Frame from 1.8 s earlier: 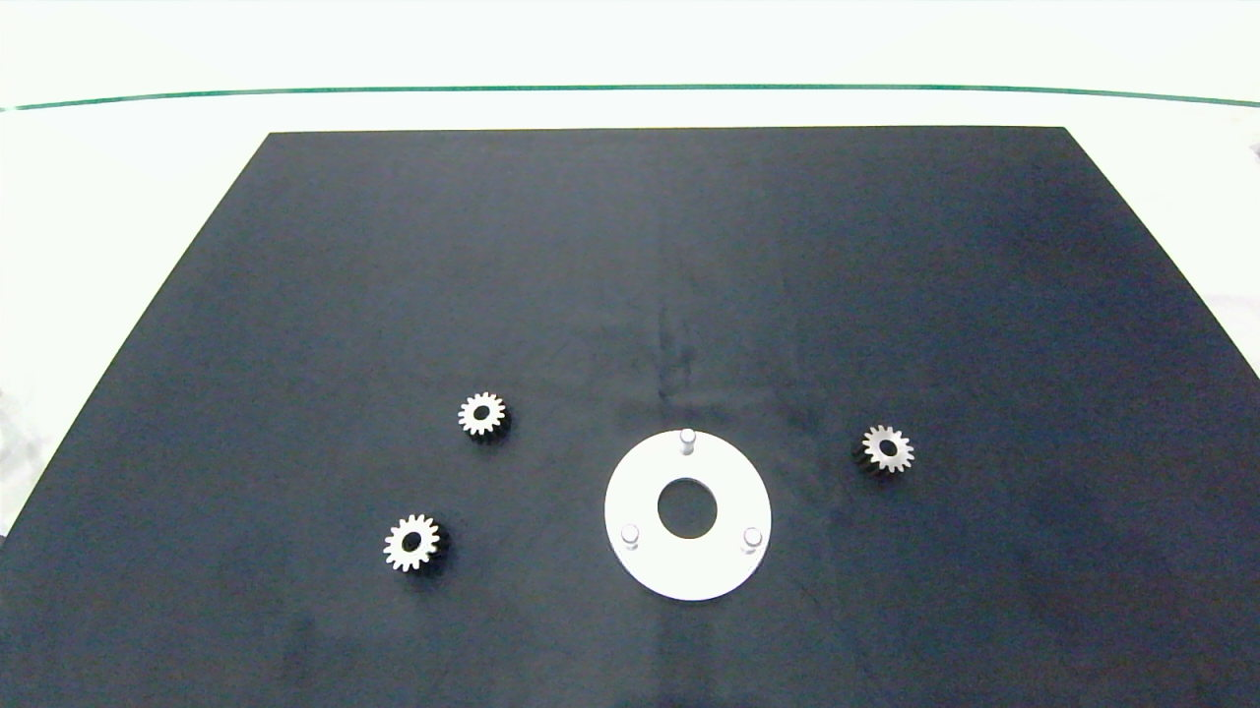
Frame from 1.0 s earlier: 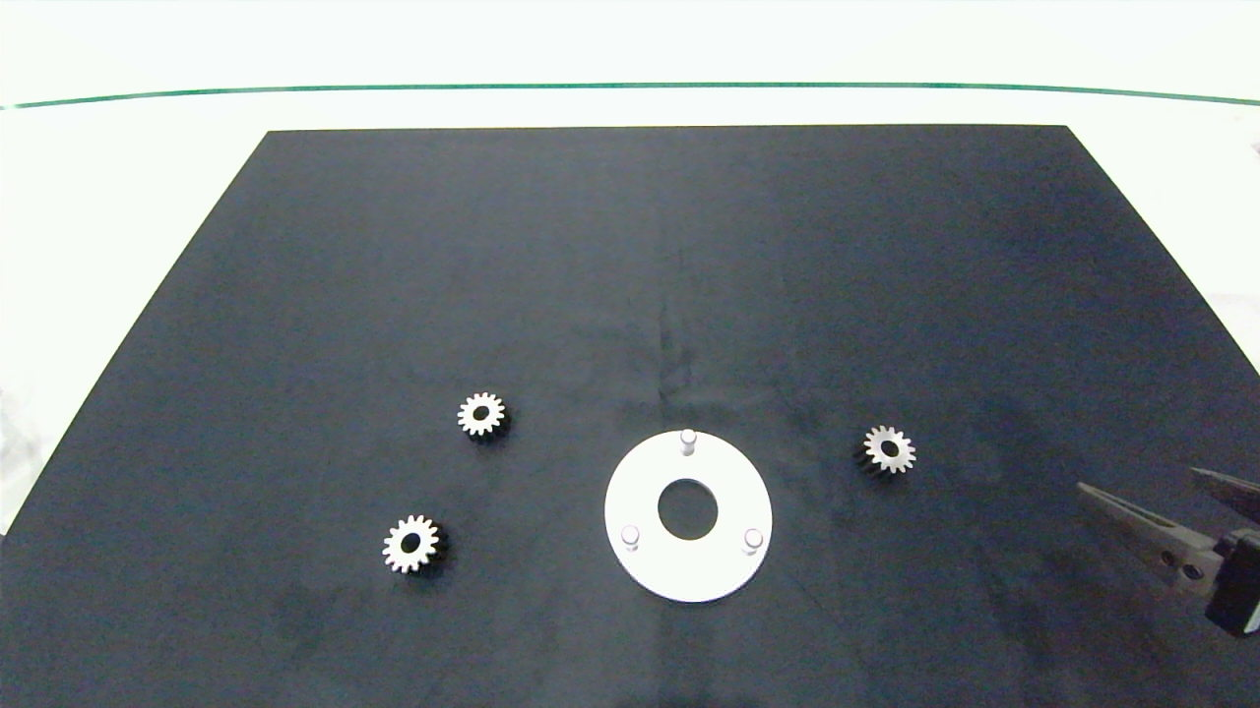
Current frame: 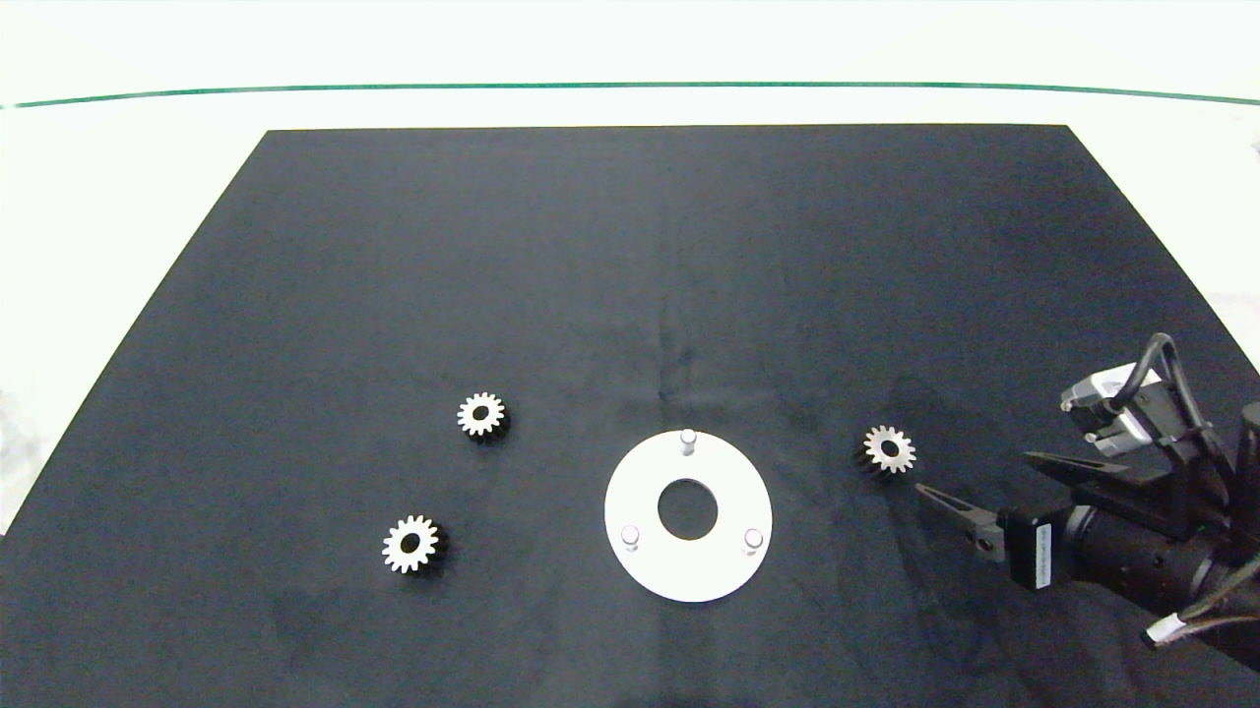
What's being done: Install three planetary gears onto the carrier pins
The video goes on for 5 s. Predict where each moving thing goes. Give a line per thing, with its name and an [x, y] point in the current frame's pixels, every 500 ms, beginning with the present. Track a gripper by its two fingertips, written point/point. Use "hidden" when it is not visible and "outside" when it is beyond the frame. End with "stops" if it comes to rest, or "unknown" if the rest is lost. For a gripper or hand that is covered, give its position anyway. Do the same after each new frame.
small metal gear: [888, 450] [888, 450] [888, 450] [888, 450] [888, 450] [888, 450] [888, 450] [888, 450] [884, 455] [858, 483] [814, 508]
robot's right gripper: [924, 485]/[1027, 454] [872, 473]/[967, 440] [840, 469]/[932, 436] [834, 460]/[924, 430] [840, 457]/[916, 429] [849, 455]/[910, 433] [856, 454]/[903, 436] [863, 451]/[896, 439] [868, 454]/[888, 446] [831, 498]/[851, 482] [788, 523]/[809, 504]

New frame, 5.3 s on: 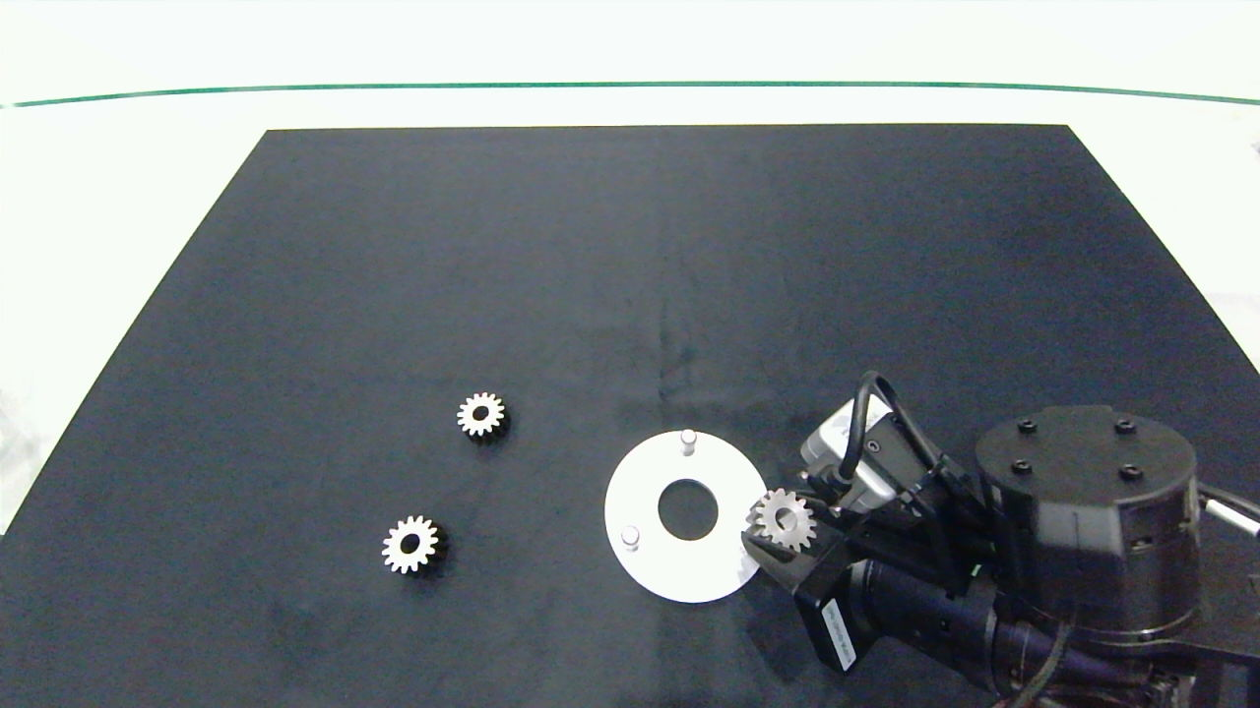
small metal gear: [782, 521] [772, 527] [763, 532] [754, 537] stops
robot's left gripper: outside outside outside outside outside outside outside [198, 520]/[316, 591] [299, 526]/[401, 588] [335, 534]/[431, 600] [361, 522]/[454, 583]
robot's right gripper: [758, 524]/[778, 505] [748, 536]/[768, 517] [742, 534]/[762, 515] [731, 540]/[752, 521] [699, 573]/[787, 494] [706, 561]/[799, 482] [823, 480]/[930, 421] [912, 457]/[1027, 402] [946, 454]/[1063, 398] stops

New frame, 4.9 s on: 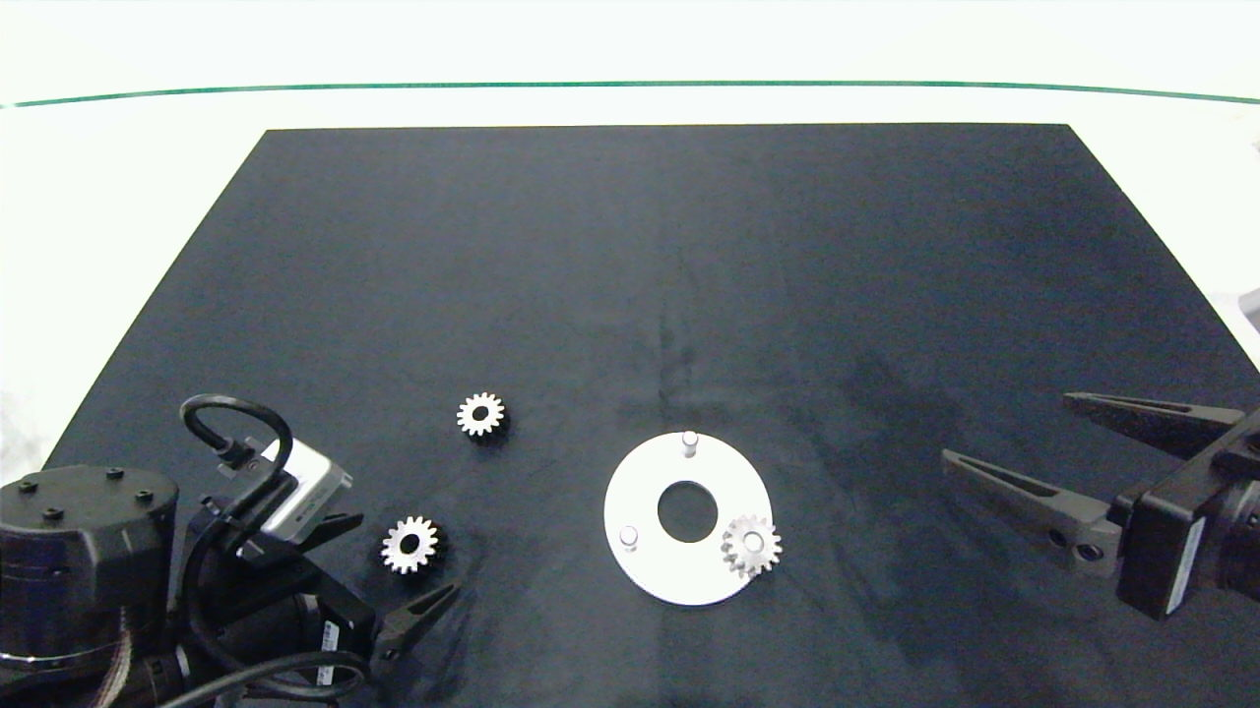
small metal gear: [413, 545] [413, 545] [413, 545] [413, 545] [413, 545] [418, 548] [424, 550] [425, 551] [436, 554] [488, 548] [573, 542]
robot's left gripper: [355, 519]/[450, 581] [370, 514]/[463, 573] [380, 518]/[468, 576] [392, 526]/[465, 572] [395, 529]/[456, 566] [407, 537]/[452, 565] [415, 543]/[446, 563] [421, 550]/[438, 561] [432, 551]/[448, 561] [482, 534]/[499, 546] [571, 530]/[587, 546]
robot's right gripper: [949, 453]/[1066, 397] [949, 454]/[1065, 399] [947, 460]/[1062, 404] [946, 460]/[1062, 404] [945, 460]/[1060, 404] [945, 460]/[1060, 404] [945, 461]/[1060, 405] [944, 462]/[1059, 405] [945, 460]/[1060, 404] [975, 455]/[1091, 398] [1129, 467]/[1242, 405]

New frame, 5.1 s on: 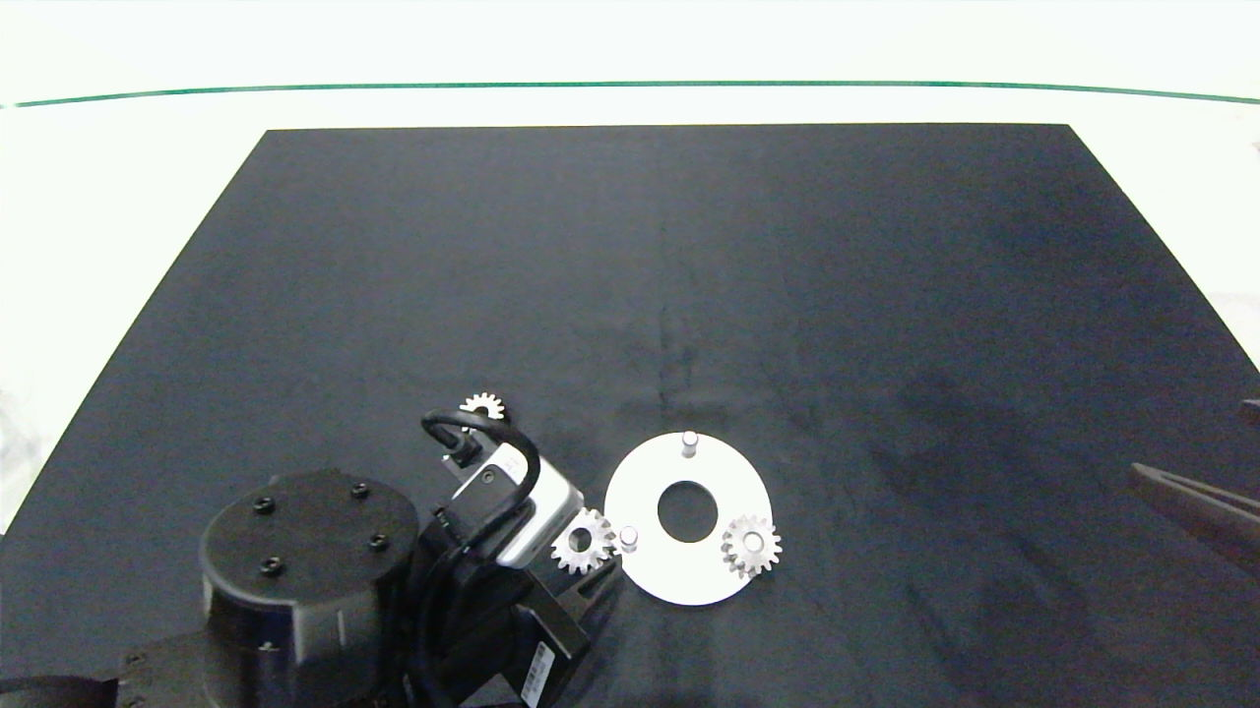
small metal gear: [585, 541] [648, 548] [644, 541] [628, 547] [631, 549] [642, 545] [642, 542] [642, 540] [641, 543] stops
robot's left gripper: [583, 528]/[600, 544] [644, 525]/[660, 541] [641, 519]/[656, 534] [615, 530]/[631, 546] [630, 523]/[645, 539] [635, 529]/[650, 544] [638, 521]/[653, 536] [632, 522]/[647, 537] [627, 529]/[642, 544] stops
robot's right gripper: [1143, 465]/[1254, 403] [1167, 467]/outside [1161, 477]/outside stops

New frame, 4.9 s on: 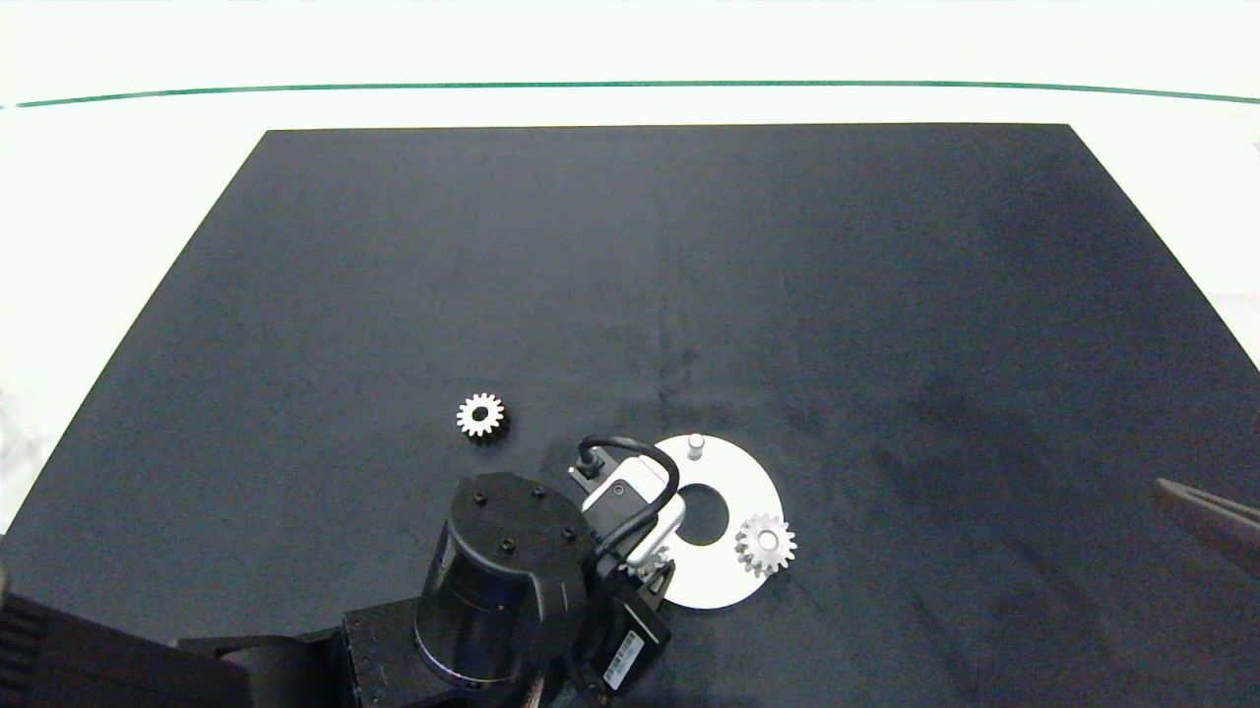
robot's left gripper: [635, 534]/[650, 549] [599, 498]/[688, 589] [597, 502]/[687, 595] [568, 511]/[658, 611] [539, 449]/[646, 548] [547, 447]/[652, 543] [554, 455]/[654, 547] [561, 463]/[658, 554] [543, 452]/[637, 536] [524, 413]/[620, 485] [464, 380]/[559, 430]

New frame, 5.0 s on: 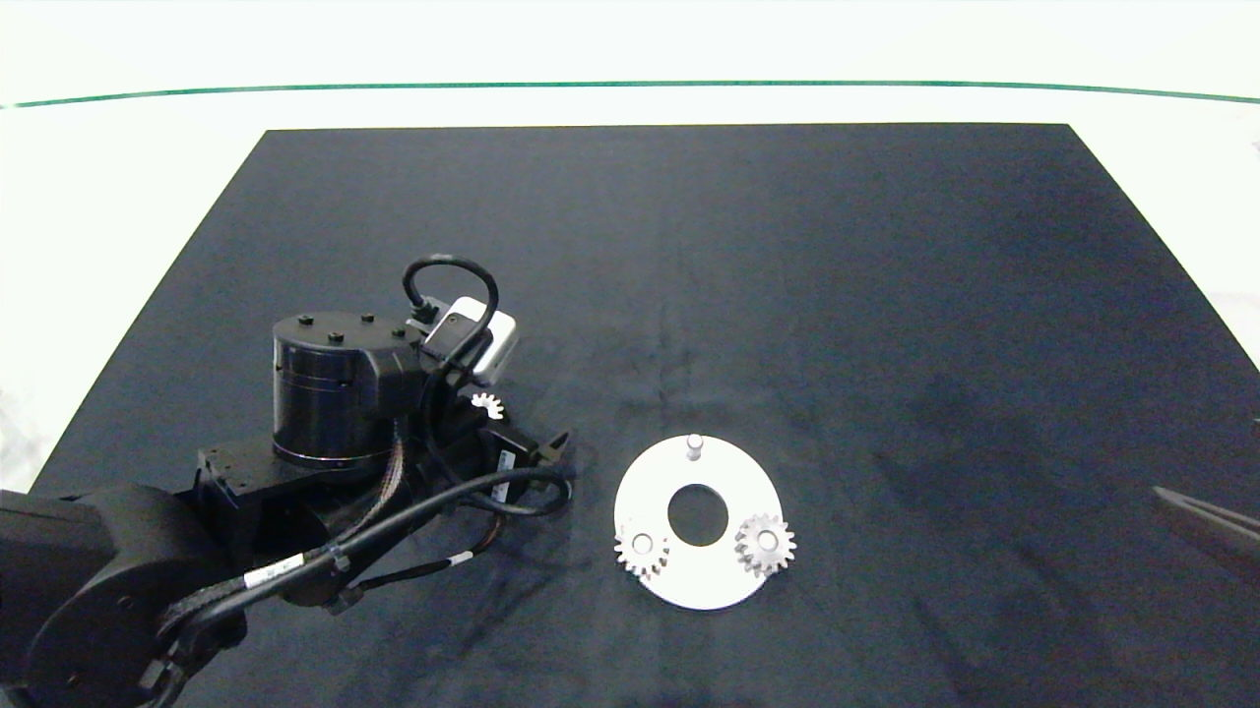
robot's left gripper: [464, 380]/[559, 430] [424, 386]/[517, 432] [435, 387]/[518, 427] [446, 399]/[514, 432] [452, 409]/[506, 435] [465, 410]/[506, 428] [474, 412]/[501, 422] [476, 416]/[489, 422] [478, 423]/[479, 424] [478, 420]/[479, 420] [487, 439]/[487, 440]
robot's right gripper: [1160, 490]/outside [1169, 486]/outside [1175, 487]/outside [1179, 488]/outside [1180, 487]/outside [1184, 487]/outside [1184, 486]/outside [1189, 483]/outside [1193, 481]/outside [1201, 480]/outside [1208, 480]/outside

